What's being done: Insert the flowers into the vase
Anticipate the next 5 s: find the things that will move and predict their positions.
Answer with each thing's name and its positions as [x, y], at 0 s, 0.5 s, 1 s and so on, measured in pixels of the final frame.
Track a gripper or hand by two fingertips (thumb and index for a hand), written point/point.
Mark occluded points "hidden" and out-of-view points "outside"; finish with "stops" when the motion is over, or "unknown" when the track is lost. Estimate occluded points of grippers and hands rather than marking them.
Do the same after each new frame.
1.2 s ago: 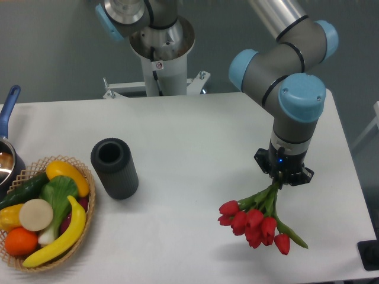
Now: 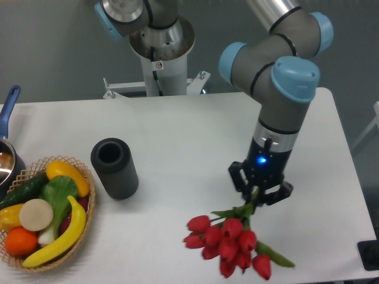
red tulip bouquet: [234, 237] [188, 225] [159, 186] [148, 166] [124, 124] [108, 94] [95, 91] [91, 92] [92, 100] [95, 114] [100, 131]
gripper: [249, 209]/[249, 209] [201, 215]/[201, 215] [169, 198]/[169, 198] [154, 187]/[154, 187] [120, 145]/[120, 145] [105, 127]/[105, 126] [98, 126]/[97, 125] [93, 127]/[93, 126] [93, 128]/[92, 127] [98, 146]/[96, 143] [102, 159]/[98, 152]

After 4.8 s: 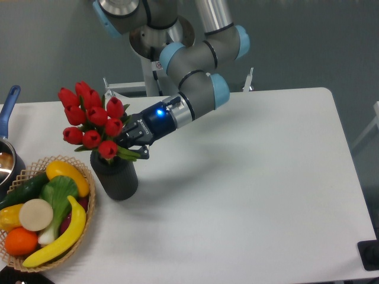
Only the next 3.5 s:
red tulip bouquet: [98, 127] [106, 140] [108, 145] [108, 147] [108, 148] [108, 148] [110, 151] [115, 159]
dark ribbed cylindrical vase: [114, 169] [114, 169] [114, 169] [114, 169] [114, 169] [114, 169] [116, 171] [121, 175]
human hand: outside outside outside outside outside outside [114, 235]/[131, 223] [110, 195]/[140, 172]
gripper: [100, 156]/[97, 150] [106, 162]/[97, 147] [109, 162]/[98, 144] [126, 160]/[107, 132] [143, 156]/[121, 129] [205, 143]/[176, 125] [258, 143]/[228, 131] [297, 149]/[266, 137]

